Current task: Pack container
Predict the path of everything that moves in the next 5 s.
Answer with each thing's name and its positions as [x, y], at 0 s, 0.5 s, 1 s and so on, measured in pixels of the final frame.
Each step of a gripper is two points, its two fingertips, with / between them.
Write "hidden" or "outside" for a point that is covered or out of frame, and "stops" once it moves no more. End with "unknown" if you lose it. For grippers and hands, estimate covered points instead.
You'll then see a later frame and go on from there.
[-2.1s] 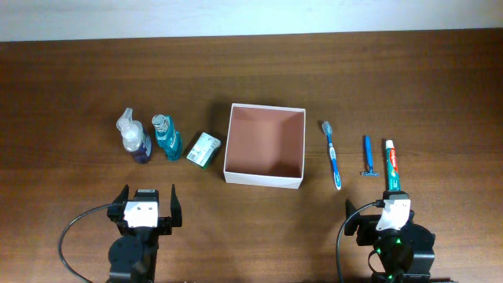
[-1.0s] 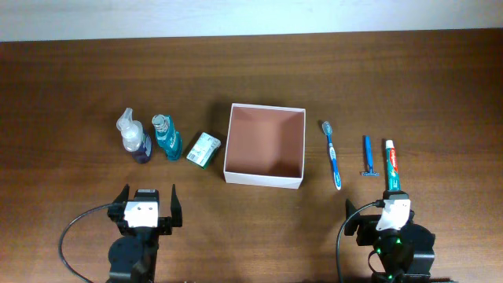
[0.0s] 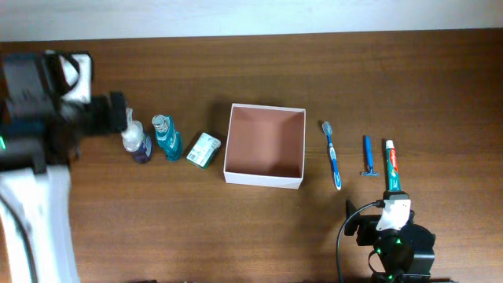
clear pump bottle with purple liquid: [135, 138] [135, 138] [133, 139] [128, 136] [128, 113] [187, 86] [240, 118] [241, 128] stops
robot's left gripper: [67, 112]/[119, 109] [91, 120]/[133, 115] [112, 132]/[143, 129] [123, 135]/[135, 134] [102, 96]/[118, 95] [184, 75]/[201, 80] [239, 113]/[253, 117] [233, 116]/[255, 119] [228, 113]/[266, 121] [147, 91]/[198, 100] [138, 128]/[179, 129]

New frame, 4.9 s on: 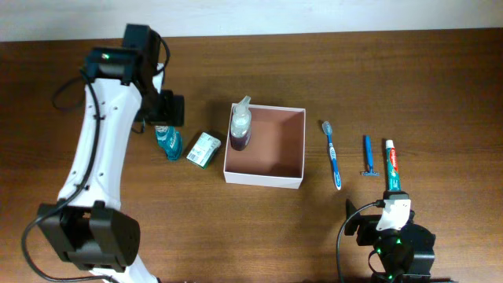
teal mouthwash bottle: [167, 138] [167, 138] [175, 120] [195, 109] [261, 127] [267, 132] [260, 134] stops
robot's left gripper: [134, 123]/[176, 124] [154, 138]/[181, 137] [160, 142]/[173, 141] [190, 105]/[206, 106] [259, 123]/[274, 127] [255, 130]/[273, 136] [243, 125]/[282, 137] [182, 100]/[228, 105] [166, 133]/[203, 140] [180, 149]/[212, 160] [188, 153]/[209, 162]

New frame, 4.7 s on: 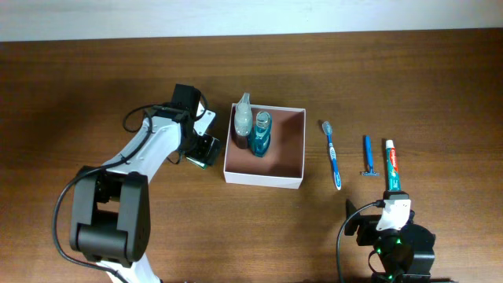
green and white soap box: [204, 149] [199, 152] hidden hidden hidden hidden hidden [290, 126] stops
robot's left gripper: [183, 145]/[214, 157] [187, 160]/[202, 166] [181, 125]/[202, 129] [252, 135]/[274, 142] [274, 150]/[294, 155] [263, 146]/[299, 153] [263, 134]/[306, 143] [138, 120]/[195, 117] [48, 163]/[115, 147] [43, 168]/[110, 152] [43, 168]/[110, 152]
robot's right gripper: [348, 201]/[386, 200] [348, 201]/[386, 200] [348, 201]/[386, 200] [348, 201]/[386, 200] [348, 201]/[386, 200] [348, 201]/[386, 200] [348, 201]/[386, 200] [348, 201]/[386, 200] [348, 201]/[386, 200] [339, 195]/[369, 196] [356, 168]/[393, 168]

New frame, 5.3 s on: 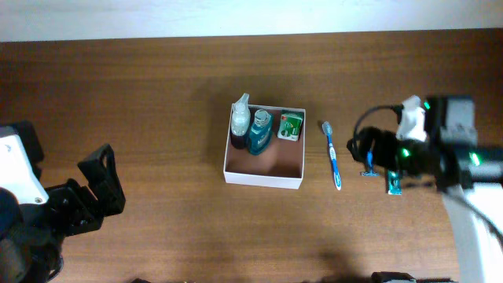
blue and white toothbrush: [332, 155] [332, 155] [332, 155] [335, 157] [341, 162] [321, 164] [294, 164] [267, 164] [261, 164] stops
robot's right gripper: [349, 145]/[386, 156] [323, 143]/[352, 146] [326, 151]/[343, 153] [331, 151]/[342, 152] [340, 156]/[340, 156] [326, 121]/[326, 121] [262, 156]/[262, 155] [264, 165]/[267, 151] [335, 115]/[355, 109] [355, 144]/[372, 144] [363, 157]/[373, 159]

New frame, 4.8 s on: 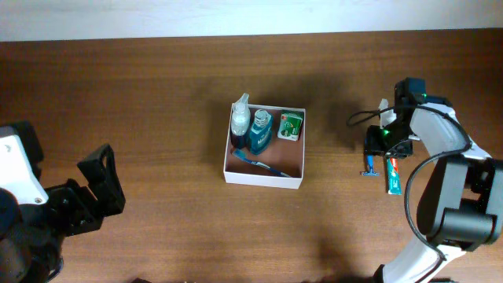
blue razor: [369, 156] [369, 158] [348, 128] [279, 144] [268, 157] [270, 160] [270, 160] [270, 160] [270, 160] [270, 160] hidden
toothpaste tube: [392, 167] [392, 167] [392, 167] [392, 167] [392, 167] [392, 167] [392, 167] [380, 161] [350, 146] [321, 130] [300, 146]
robot's right gripper: [365, 153]/[380, 155] [366, 159]/[366, 159] [356, 137]/[356, 138] [268, 149]/[268, 149] [266, 151]/[269, 143] [348, 118]/[372, 114] [375, 151]/[398, 156] [385, 167]/[393, 169] [385, 169]/[385, 169] [310, 129]/[310, 129] [265, 153]/[266, 152]

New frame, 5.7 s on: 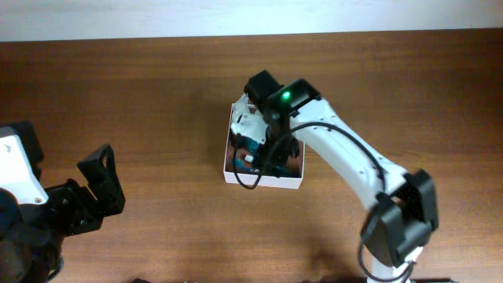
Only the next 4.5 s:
robot's left gripper: [43, 168]/[110, 152] [43, 168]/[110, 152] [43, 168]/[110, 152] [43, 168]/[110, 152] [43, 168]/[110, 152] [43, 168]/[110, 152] [43, 168]/[110, 152] [43, 168]/[110, 152] [33, 170]/[101, 151] outside/[48, 157]
robot's right gripper: [265, 172]/[279, 138] [263, 158]/[290, 128] [269, 160]/[300, 131] [290, 104]/[335, 67] [344, 154]/[394, 124] [317, 206]/[353, 181] [309, 217]/[341, 192] stops

